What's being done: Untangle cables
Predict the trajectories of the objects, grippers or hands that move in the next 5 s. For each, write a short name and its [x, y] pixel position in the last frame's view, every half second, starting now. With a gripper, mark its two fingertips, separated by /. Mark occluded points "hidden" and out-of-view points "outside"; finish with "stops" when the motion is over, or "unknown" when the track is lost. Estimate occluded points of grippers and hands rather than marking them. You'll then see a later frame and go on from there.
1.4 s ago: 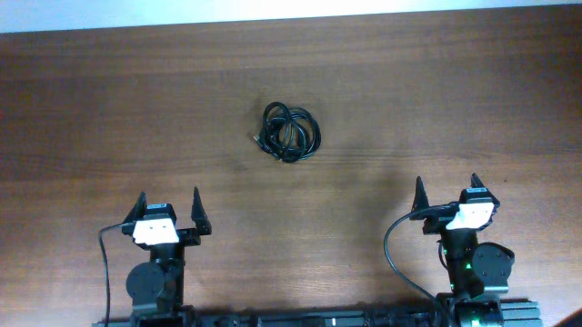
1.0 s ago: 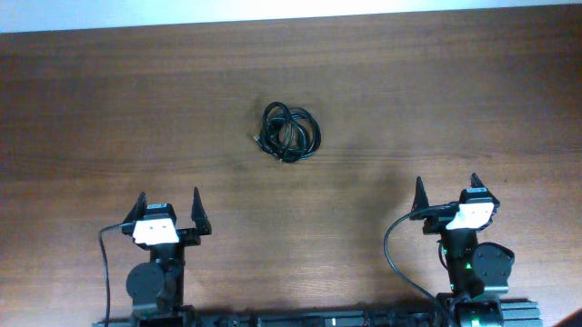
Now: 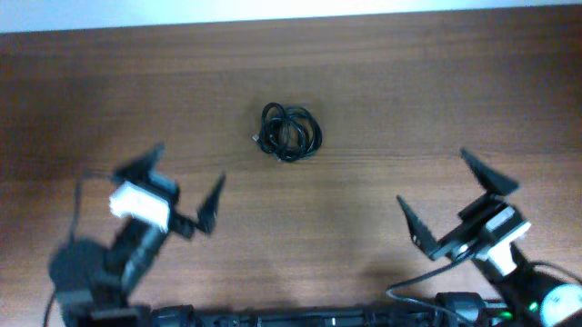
black cable 1: [288, 133] [288, 133] [288, 133] [289, 121] [295, 71] [305, 64] [311, 124] [300, 118] [290, 115] [268, 118] [263, 114]
black cable 2: [288, 133] [288, 133] [288, 133] [287, 132] [299, 146] [391, 233] stops
black cable 3: [288, 133] [288, 133] [288, 133] [286, 133] [296, 156] [387, 253] stops
robot's left gripper: [167, 148]/[224, 177] [239, 121]/[270, 127] [230, 142]/[264, 138] [247, 145]/[280, 142] [242, 138]/[263, 133] [236, 140]/[270, 128] [237, 109]/[226, 66] [237, 111]/[226, 62] [231, 114]/[221, 67] [229, 104]/[223, 77] [227, 97]/[224, 88]
robot's right gripper: [402, 195]/[459, 153] [311, 129]/[334, 119] [297, 132]/[315, 123] [289, 127]/[289, 127] outside outside [238, 51]/[238, 51] [217, 25]/[217, 25] [206, 37]/[206, 37] [185, 46]/[185, 46] [183, 44]/[183, 44]

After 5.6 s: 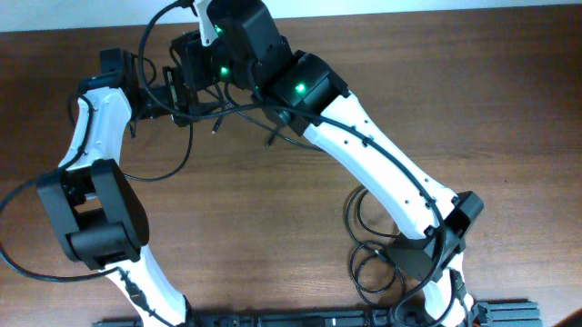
black cable 1: [260, 115] [250, 105] [165, 94] [80, 82] [56, 80] [73, 84] [96, 77] [124, 62] [133, 57] stops
black cable 2: [391, 233] [391, 233] [391, 233] [391, 233] [391, 233] [391, 233] [391, 233] [391, 233] [391, 233] [391, 233] [376, 213]
black cable 3: [387, 253] [387, 253] [387, 253] [387, 253] [387, 253] [387, 253] [387, 253] [387, 253] [387, 253] [387, 253] [371, 238]
robot's left gripper: [228, 100]/[222, 76] [225, 89]/[225, 89] [152, 22]/[152, 22] outside [68, 75]/[108, 56] [76, 150]/[91, 140] [146, 78]/[146, 78] [88, 65]/[115, 25] [182, 119]/[229, 100] [304, 158]/[348, 160] [408, 226]/[413, 259]
robot's right gripper: [176, 45]/[176, 45] [177, 39]/[177, 39] [354, 45]/[379, 49] [359, 70]/[385, 74] [335, 89]/[360, 90] [327, 92]/[352, 92] [328, 96]/[353, 96] [331, 99]/[378, 101] [427, 125]/[471, 145] [458, 110]/[502, 135] [491, 108]/[533, 139]

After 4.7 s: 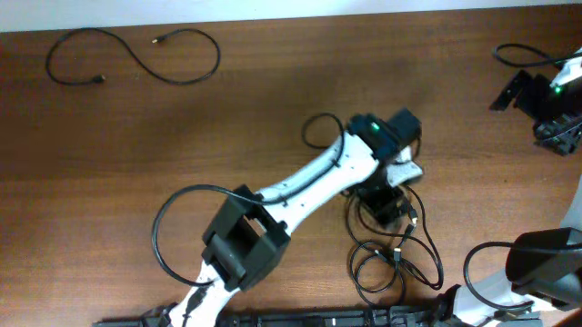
black cable 2: [391, 233] [366, 200] [341, 168] [316, 136] [291, 125] [271, 127] [268, 111] [218, 134] [225, 139] [231, 144] [237, 147]
black cable 3: [387, 253] [361, 228] [336, 203] [311, 178] [307, 138] [301, 145] [307, 147] [299, 146] [298, 151] stops
robot's left gripper: [361, 195]/[392, 223] [419, 225]/[421, 254] [409, 242]/[409, 242] [328, 103]/[328, 103] [274, 76]/[274, 76] [310, 110]/[310, 110] [282, 91]/[282, 91] [189, 85]/[189, 85] [238, 114]/[238, 114] [233, 121]/[233, 121] [228, 117]/[228, 117]
robot's right gripper: [491, 108]/[532, 139] [491, 108]/[533, 139] [491, 108]/[533, 139] [491, 108]/[533, 139] [491, 108]/[533, 139] [410, 93]/[445, 112] [385, 74]/[423, 91] [323, 109]/[363, 102] [330, 100]/[371, 92] [326, 124]/[359, 115] [338, 143]/[338, 143]

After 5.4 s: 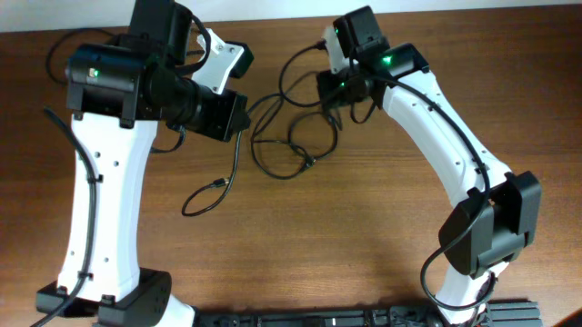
black cable 2: [241, 147] [90, 148] [56, 158] [60, 157] [68, 154] [70, 135] [71, 118] stops
black cable 3: [300, 138] [313, 139] [314, 139] [314, 139] [314, 139] [314, 139] [314, 139] [314, 139] [315, 139] [314, 138] [97, 81]
robot's left gripper: [247, 123]/[247, 123] [40, 84]/[40, 84] outside [57, 132]/[59, 128] [23, 136]/[49, 103] [63, 109]/[63, 109] [38, 89]/[47, 43] [200, 107]/[244, 97] [331, 128]/[371, 137] [367, 138]/[375, 140] [169, 21]/[169, 21]
robot's right gripper: [324, 92]/[324, 92] [330, 115]/[373, 110] [330, 116]/[373, 110] [330, 116]/[373, 110] [330, 116]/[373, 110] [330, 116]/[373, 110] [330, 116]/[373, 110] [343, 115]/[386, 115] [455, 111]/[498, 129] stops

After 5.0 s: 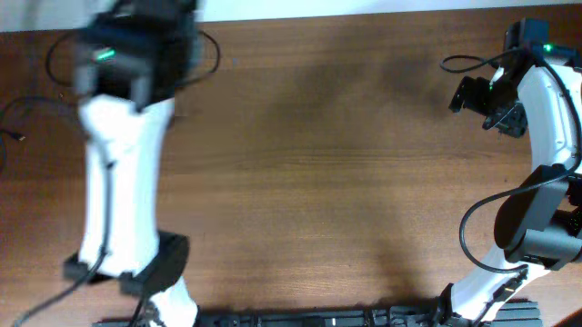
black cable 3: [82, 77] [52, 210] [41, 220] [41, 218] [44, 216] [40, 221] stops
robot's left gripper: [138, 19]/[138, 19] outside [5, 200]/[6, 198] [73, 250]/[84, 211] [45, 181]/[50, 158] [41, 211]/[64, 176] [150, 79]/[203, 71] [169, 176]/[227, 191] [174, 185]/[230, 198] stops
robot's right gripper: [455, 111]/[498, 129] [455, 111]/[498, 129] [455, 111]/[498, 129] [455, 111]/[498, 129] [455, 111]/[498, 129] [455, 111]/[498, 129] [446, 100]/[485, 120] [419, 163]/[469, 156] [425, 214]/[479, 197] [424, 189]/[477, 180] [412, 176]/[463, 166]

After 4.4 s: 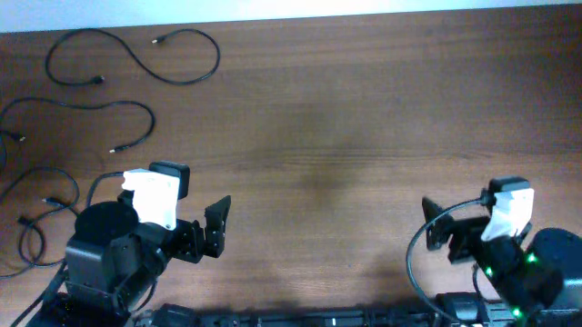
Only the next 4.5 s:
robot's left gripper: [174, 185]/[230, 198] [174, 185]/[230, 198] [174, 185]/[230, 198] [174, 185]/[230, 198] [154, 197]/[210, 202] [149, 181]/[201, 183] [163, 189]/[211, 190] [158, 191]/[206, 190] stops
robot's right gripper: [425, 199]/[479, 191] [414, 179]/[465, 169] [406, 183]/[453, 173] stops

